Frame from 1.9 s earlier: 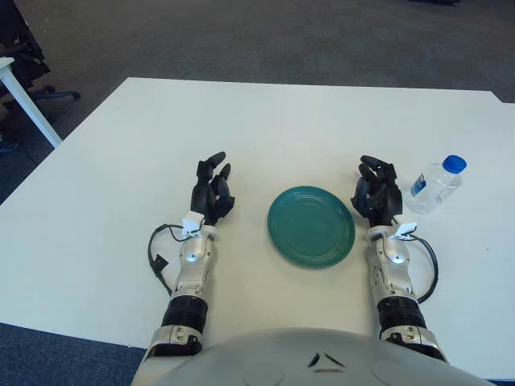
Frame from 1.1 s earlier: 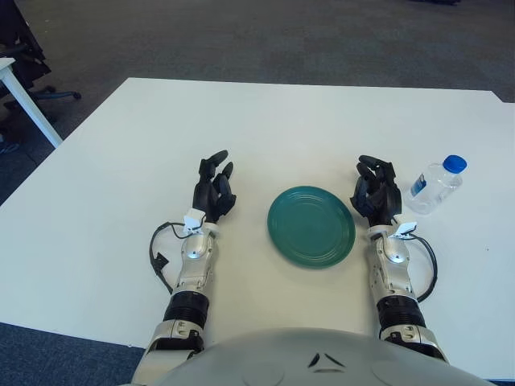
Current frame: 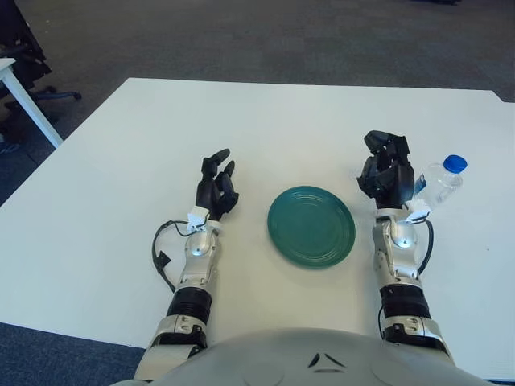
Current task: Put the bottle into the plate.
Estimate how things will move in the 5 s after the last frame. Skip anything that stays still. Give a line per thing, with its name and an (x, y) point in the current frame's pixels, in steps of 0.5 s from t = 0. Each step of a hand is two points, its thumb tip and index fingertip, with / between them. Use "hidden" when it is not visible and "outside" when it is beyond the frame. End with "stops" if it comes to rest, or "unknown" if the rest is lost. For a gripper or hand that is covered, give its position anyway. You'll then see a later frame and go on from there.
clear plastic bottle with blue cap: (435, 186) (435, 186) (435, 186) (435, 186) (434, 185) (431, 183) (430, 182) (426, 178) (405, 165) (384, 151) (379, 144)
left robot hand: (224, 174)/(229, 150) (226, 170)/(231, 148) (226, 170)/(231, 148) (227, 170)/(232, 147) (224, 170)/(230, 147) (217, 170)/(223, 147) (211, 170)/(219, 144) (206, 171)/(216, 142) (203, 171)/(215, 142) (200, 172)/(213, 142) (196, 171)/(211, 141)
right robot hand: (370, 158)/(369, 133) (387, 122)/(385, 96) (417, 106)/(414, 77) (440, 101)/(440, 78) (464, 99)/(467, 82) (491, 101)/(495, 90) (462, 118)/(475, 95) (436, 134)/(457, 98) (418, 143)/(446, 98) (401, 152)/(435, 97) (397, 151)/(431, 96)

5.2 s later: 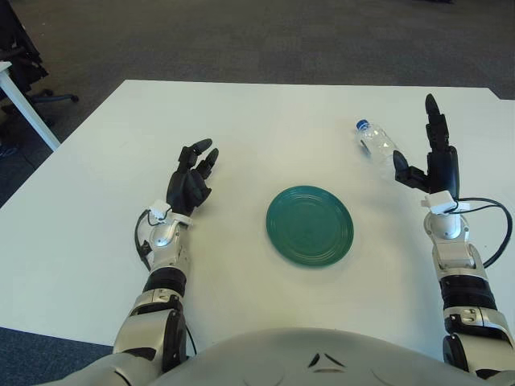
left robot hand: (195, 170)/(210, 141) (194, 170)/(210, 140) (194, 170)/(209, 140) (194, 170)/(209, 140) (194, 170)/(209, 140) (194, 170)/(209, 140) (197, 172)/(212, 141) (201, 173)/(215, 142) (204, 174)/(216, 146) (207, 175)/(216, 150) (216, 175)/(224, 150)
right robot hand: (396, 151)/(429, 95) (395, 151)/(429, 96) (394, 151)/(428, 98) (404, 139)/(438, 92) (416, 123)/(451, 84) (428, 108)/(464, 76) (415, 104)/(450, 78) (403, 101)/(438, 75) (392, 100)/(427, 69) (381, 101)/(418, 63) (377, 116)/(393, 83)

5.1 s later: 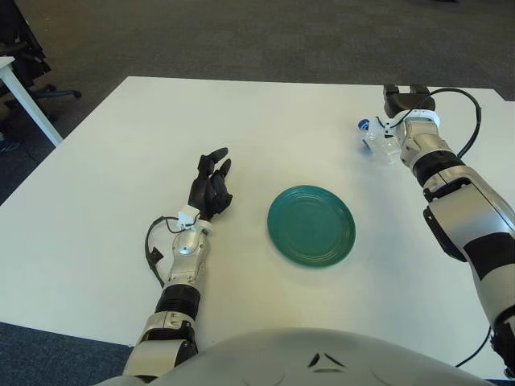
left robot hand: (217, 175)/(226, 150) (218, 177)/(229, 148) (217, 178)/(230, 145) (216, 178)/(230, 144) (216, 178)/(230, 144) (216, 178)/(229, 144) (218, 181)/(230, 148) (217, 183)/(229, 148) (214, 185)/(228, 147) (211, 187)/(225, 146) (206, 188)/(221, 145)
right robot hand: (377, 119)/(389, 87) (379, 138)/(397, 98) (378, 135)/(398, 96) (375, 134)/(395, 95) (368, 137)/(388, 100) (362, 141)/(383, 104) (356, 146)/(378, 113) (354, 149)/(376, 116) (355, 151)/(378, 121) stops

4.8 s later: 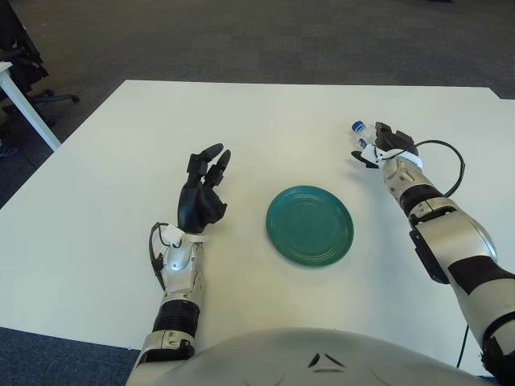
clear plastic bottle with blue cap: (373, 142) (375, 142) (371, 142) (364, 145) (365, 149) (367, 151) (366, 150) (364, 146) (361, 138) (360, 130) (354, 135)
left robot hand: (207, 188)/(221, 145) (204, 188)/(220, 145) (203, 188)/(218, 145) (201, 191)/(216, 145) (197, 192)/(212, 146) (195, 192)/(210, 146) (194, 191)/(209, 146) (194, 191)/(210, 146) (196, 191)/(212, 146) (200, 190)/(215, 145) (201, 190)/(217, 146)
right robot hand: (352, 153)/(377, 124) (353, 154)/(380, 125) (353, 154)/(379, 129) (353, 160)/(375, 137) (358, 161)/(376, 140) (363, 163)/(376, 141) (364, 162)/(374, 138) (362, 159)/(371, 134) (361, 152)/(367, 125) (359, 145)/(364, 115) (354, 151)/(357, 119)

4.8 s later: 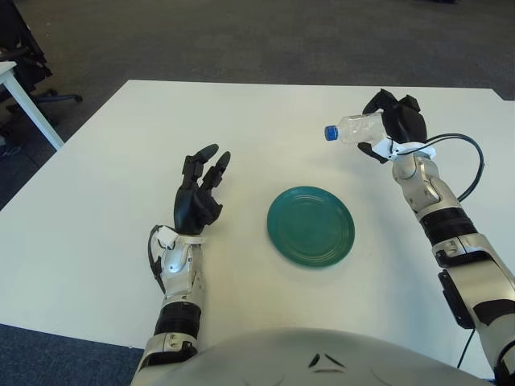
clear plastic bottle with blue cap: (359, 129) (347, 145) (332, 165) (317, 188) (311, 203) (310, 213) (310, 219) (306, 221) (298, 220) stops
right robot hand: (358, 145)/(363, 113) (349, 161)/(349, 128) (337, 181)/(331, 146) (325, 202)/(312, 166) (322, 216)/(306, 180) (323, 224)/(304, 190) (323, 230)/(303, 197) (317, 235)/(301, 199) (309, 237)/(294, 189) (308, 231)/(289, 170) (309, 211)/(299, 150)

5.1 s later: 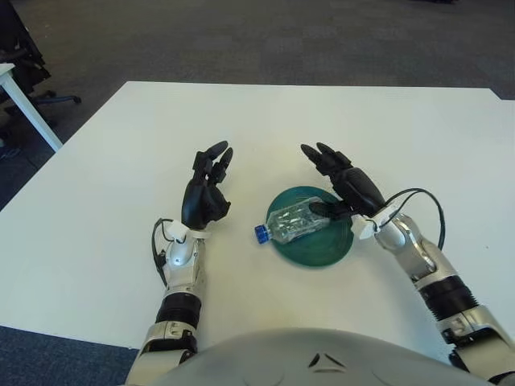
left robot hand: (211, 187)/(226, 142) (209, 185)/(225, 143) (207, 184)/(223, 143) (198, 182)/(213, 144) (189, 185)/(204, 148) (186, 188)/(201, 152) (188, 193)/(203, 158) (188, 196)/(201, 162) (195, 198)/(209, 163) (206, 202)/(220, 167) (218, 209)/(229, 174)
right robot hand: (310, 206)/(302, 146) (333, 165)/(326, 129) (363, 158)/(353, 133) (376, 169)/(365, 145) (375, 183)/(363, 158) (377, 185)/(369, 165) (363, 189)/(366, 170) (358, 190)/(366, 172) (358, 192)/(368, 173) (359, 194)/(370, 175) (357, 197)/(369, 178)

